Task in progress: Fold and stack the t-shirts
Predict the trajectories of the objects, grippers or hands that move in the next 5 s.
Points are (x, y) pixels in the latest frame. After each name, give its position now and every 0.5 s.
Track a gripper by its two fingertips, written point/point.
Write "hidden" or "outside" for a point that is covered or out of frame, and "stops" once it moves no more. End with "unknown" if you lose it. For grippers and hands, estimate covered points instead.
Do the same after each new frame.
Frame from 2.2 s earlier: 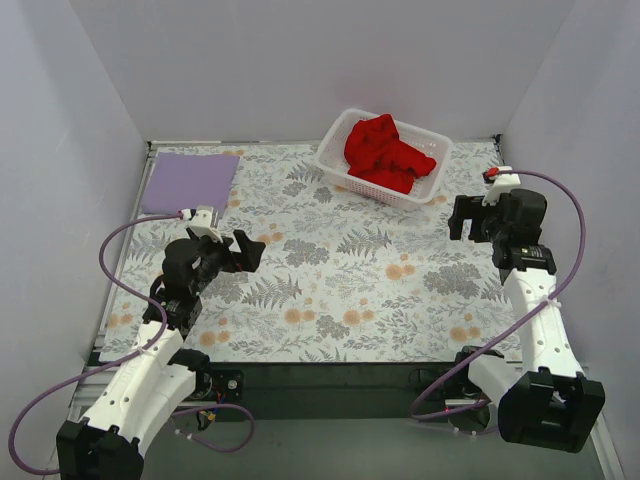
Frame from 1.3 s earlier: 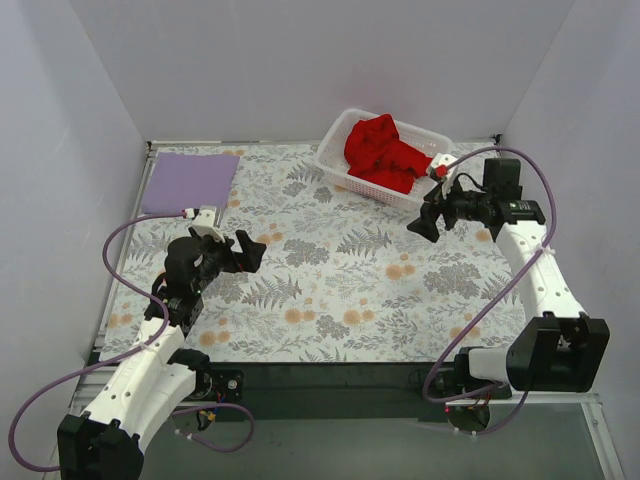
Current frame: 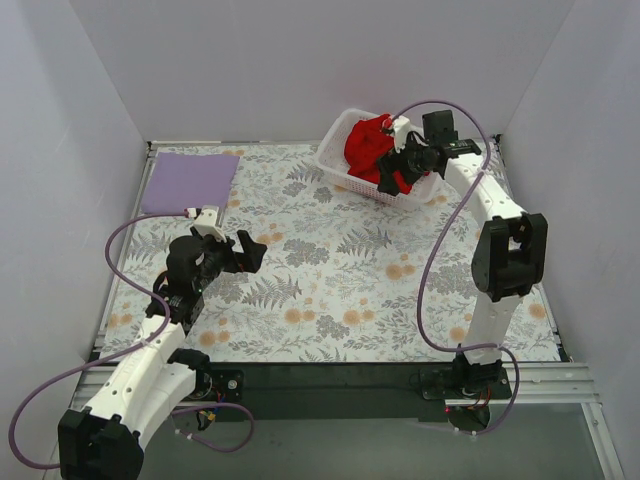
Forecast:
red t-shirt: (385, 155) (385, 155) (379, 154) (364, 128) (342, 238) (343, 264) (344, 284) stops
white plastic basket: (384, 159) (384, 159) (384, 159) (384, 159) (384, 159) (384, 159) (384, 159) (398, 163) (428, 171) (462, 168) (480, 167)
robot's right gripper: (378, 189)/(397, 171) (374, 160)/(398, 150) (377, 161)/(377, 161) (370, 108)/(370, 108) (350, 208)/(350, 208) (356, 251)/(364, 219) (368, 203)/(376, 175) (365, 202)/(367, 195) (389, 192)/(391, 191) (425, 177)/(428, 177) (413, 170)/(442, 157)

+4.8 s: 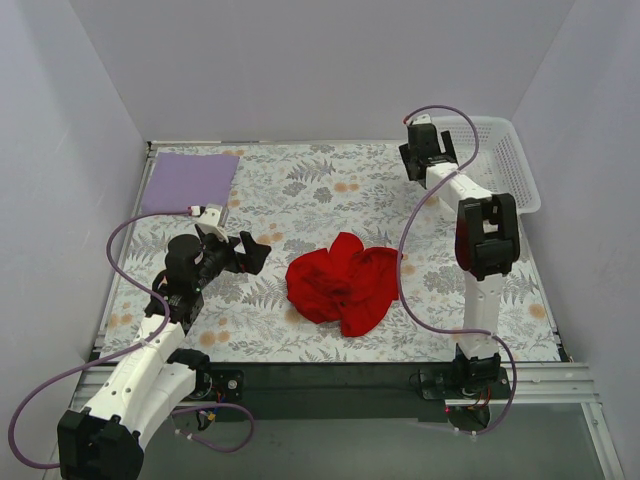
red t-shirt: (344, 284) (344, 284) (344, 284) (344, 284) (344, 284) (344, 284) (345, 283) (343, 261) (336, 241) (331, 239) (337, 234)
robot's left gripper: (240, 239)/(271, 246) (263, 245)/(286, 256) (318, 270)/(332, 281) (298, 274)/(317, 276) (295, 280)/(308, 279) (301, 275)/(303, 275) (301, 266)/(303, 267) (301, 270)/(303, 270) (252, 207)/(255, 207) (209, 187)/(211, 188) (243, 197)/(245, 198)
robot's right gripper: (424, 170)/(452, 162) (380, 193)/(397, 161) (389, 281)/(396, 250) (394, 285)/(402, 255) (395, 285)/(404, 255) (395, 284)/(404, 255) (386, 250)/(395, 228) (386, 251)/(386, 251) (419, 149)/(419, 149) (470, 122)/(470, 122) (444, 157)/(444, 157)

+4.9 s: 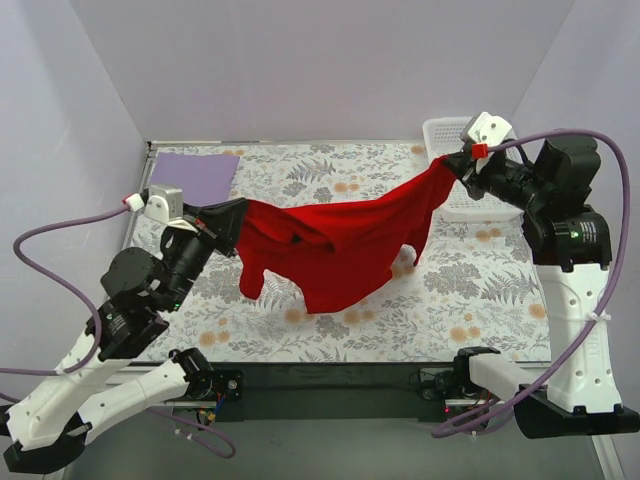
red t-shirt: (335, 242) (355, 172) (358, 225) (349, 271) (345, 291) (345, 291) (345, 291) (344, 283) (344, 276) (342, 274) (340, 272)
robot's left gripper: (246, 196)/(249, 196) (281, 90)/(284, 90) (254, 197)/(257, 197) (247, 289)/(271, 280) (241, 296)/(266, 279) (235, 280)/(249, 265) (247, 261)/(249, 260) (225, 203)/(226, 202) (219, 205)/(222, 204) (216, 203)/(218, 202) (200, 207)/(221, 197)
robot's right gripper: (440, 156)/(440, 156) (457, 74)/(457, 74) (447, 178)/(447, 178) (412, 288)/(422, 258) (397, 293)/(402, 273) (399, 290)/(405, 270) stops

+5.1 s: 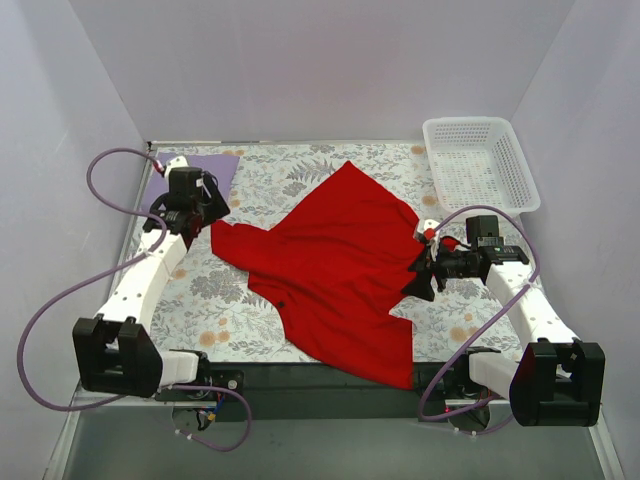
red t-shirt: (339, 272) (339, 272) (339, 272) (339, 272) (341, 276) (346, 284) (348, 291) (351, 297) stops
robot's left gripper: (197, 218)/(221, 206) (222, 254)/(243, 245) (225, 255)/(246, 247) (224, 254)/(245, 247) (224, 254)/(245, 247) (225, 256)/(246, 248) (225, 256)/(246, 248) (225, 256)/(246, 248) (226, 256)/(246, 248) (225, 256)/(246, 248) (221, 261)/(238, 249)
robot's right gripper: (400, 290)/(407, 269) (389, 341)/(379, 315) (383, 359)/(369, 337) (377, 365)/(366, 348) (367, 364)/(367, 363) (378, 387)/(378, 387) (383, 407)/(383, 407) (373, 366)/(359, 353) (377, 286)/(376, 268) (376, 233)/(384, 223) (370, 230)/(377, 221)

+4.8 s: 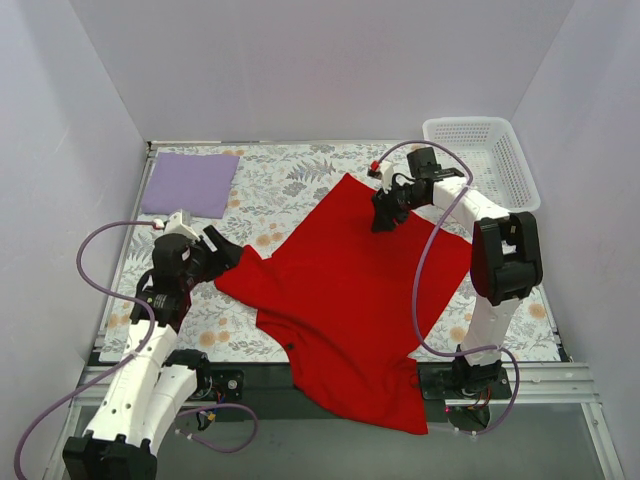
robot's left gripper: (221, 258)/(241, 247) (206, 267)/(219, 252) (204, 261)/(214, 253) (206, 265)/(215, 258) (210, 260)/(213, 257) (213, 260)/(221, 255) (215, 258)/(222, 256) (218, 256)/(220, 255) (229, 257)/(231, 256) (233, 255)/(235, 254) (233, 254)/(235, 253)
robot's right gripper: (372, 230)/(379, 221) (373, 244)/(378, 233) (375, 251)/(379, 241) (378, 251)/(382, 241) (380, 250)/(384, 239) (383, 249)/(386, 238) (385, 247)/(389, 237) (388, 245)/(392, 235) (388, 247)/(392, 238) (383, 216)/(389, 207) (378, 199)/(385, 192)

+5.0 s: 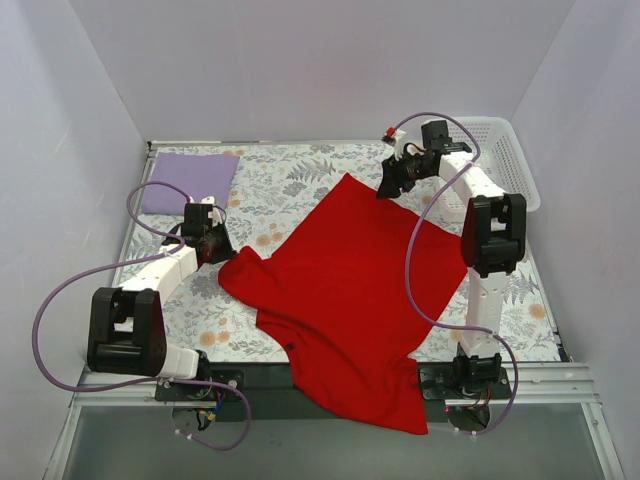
red t-shirt: (352, 302) (352, 302) (352, 302) (352, 302) (352, 302) (353, 304) (353, 304) (353, 304) (353, 304) (353, 302) (336, 232)
robot's left gripper: (233, 254)/(235, 253) (232, 254)/(234, 253) (232, 254)/(235, 253) (232, 254)/(234, 253) (232, 254)/(234, 253) (232, 252)/(235, 252) (234, 251)/(236, 251) (233, 251)/(236, 251) (234, 251)/(236, 251) (230, 245)/(232, 244) (204, 170)/(207, 169)
robot's right gripper: (375, 196)/(383, 189) (371, 190)/(379, 184) (364, 180)/(372, 175) (355, 183)/(364, 179) (361, 187)/(364, 186) (379, 206)/(379, 206) (380, 191)/(387, 188) (370, 194)/(379, 191) (369, 194)/(371, 194) (372, 179)/(372, 179) (410, 92)/(410, 92)

